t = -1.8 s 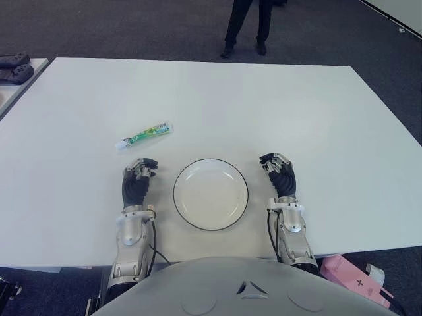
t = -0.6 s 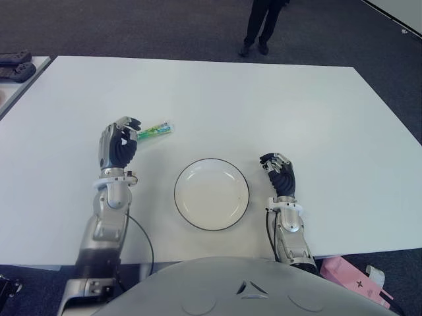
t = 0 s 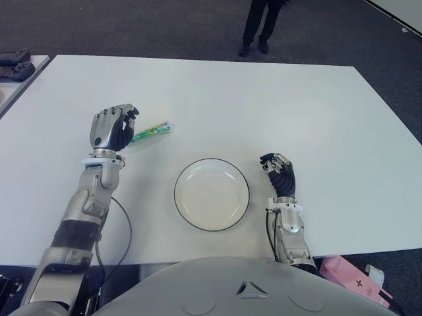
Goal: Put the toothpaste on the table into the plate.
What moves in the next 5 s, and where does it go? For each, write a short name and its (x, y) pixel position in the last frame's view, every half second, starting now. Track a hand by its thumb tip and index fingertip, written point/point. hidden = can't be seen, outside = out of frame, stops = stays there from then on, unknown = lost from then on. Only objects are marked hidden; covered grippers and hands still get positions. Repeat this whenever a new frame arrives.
green toothpaste tube: (146, 135) (146, 135) (146, 135) (146, 135) (146, 134) (146, 134) (143, 131) (138, 126) stops
left robot hand: (133, 118)/(138, 112) (146, 126)/(140, 106) (148, 132)/(144, 114) (150, 137)/(147, 123) (151, 139)/(149, 126) (151, 138)/(150, 126) (146, 134)/(147, 124) (139, 128)/(143, 121) (139, 129)/(143, 121) (138, 128)/(142, 121) (141, 128)/(145, 122)

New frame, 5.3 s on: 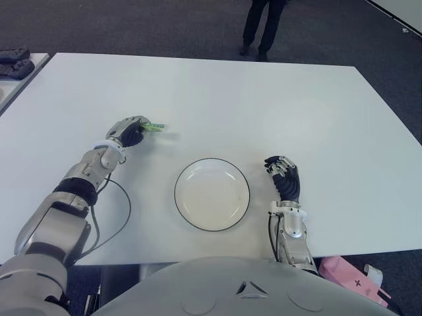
green toothpaste tube: (140, 126) (157, 111) (187, 122) (217, 144) (236, 172) (236, 182) (233, 184) (228, 183) (226, 187) (225, 191) (224, 195)
left robot hand: (144, 129)/(150, 123) (158, 117)/(166, 107) (184, 128)/(195, 119) (210, 147)/(224, 141) (228, 172)/(242, 167) (229, 182)/(242, 175) (227, 186)/(239, 180) (222, 185)/(234, 178) (223, 188)/(234, 172) (225, 192)/(235, 167) (226, 191)/(233, 157)

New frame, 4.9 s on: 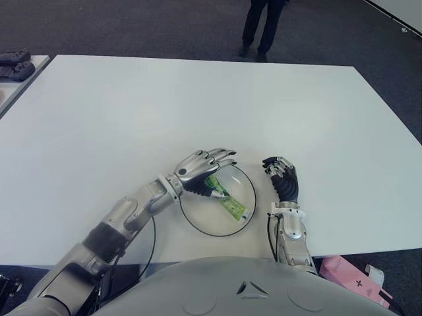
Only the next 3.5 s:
left robot hand: (228, 196)/(237, 162) (219, 174)/(217, 137) (210, 152)/(198, 111) (185, 141)/(178, 113) (148, 137)/(156, 132) (149, 142)/(158, 138) (151, 147)/(159, 144) (152, 150)/(160, 147)

